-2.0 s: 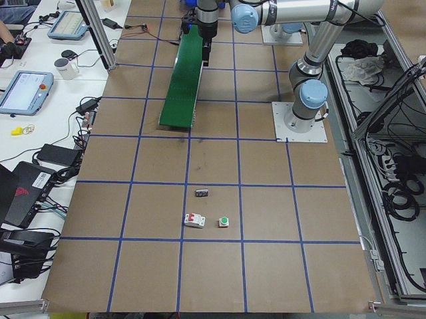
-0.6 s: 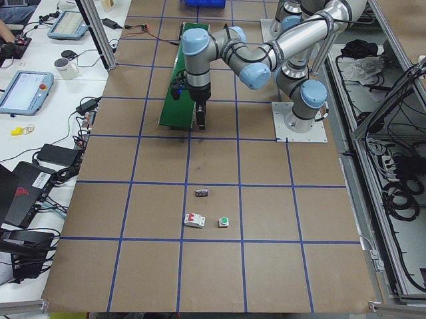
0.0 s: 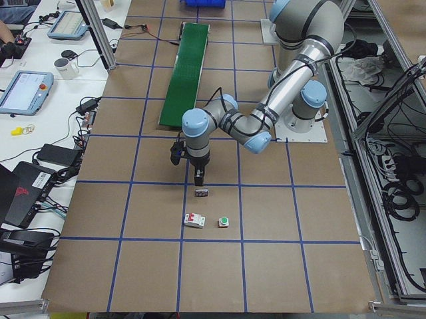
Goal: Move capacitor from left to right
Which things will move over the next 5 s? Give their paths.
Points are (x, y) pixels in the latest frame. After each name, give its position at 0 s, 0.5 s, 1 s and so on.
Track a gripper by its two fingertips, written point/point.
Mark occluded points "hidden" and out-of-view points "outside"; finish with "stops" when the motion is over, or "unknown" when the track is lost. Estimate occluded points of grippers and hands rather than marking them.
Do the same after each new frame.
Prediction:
dark cylindrical capacitor: (202, 193) (202, 193) (202, 193) (202, 193) (201, 190) (189, 157) (178, 126) (174, 114) (175, 114) (175, 113) (177, 109)
black robot gripper: (198, 186)/(199, 179) (202, 198)/(202, 188) (205, 202)/(203, 192) (205, 201)/(203, 192) (204, 197)/(202, 190) (191, 163)/(190, 157) (179, 130)/(179, 125) (174, 118)/(175, 113) (175, 119)/(176, 113) (176, 118)/(176, 112) (180, 106)/(180, 100)

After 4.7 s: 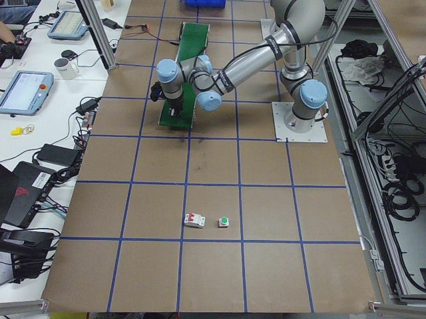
dark cylindrical capacitor: (176, 113) (178, 108) (179, 103) (181, 96) (182, 90) (183, 84) (185, 79) (186, 73) (187, 68) (188, 63) (190, 58)
black robot gripper: (176, 118)/(176, 112) (181, 100)/(182, 94) (187, 83)/(188, 77) (194, 80)/(195, 75) (201, 81)/(201, 76) stops

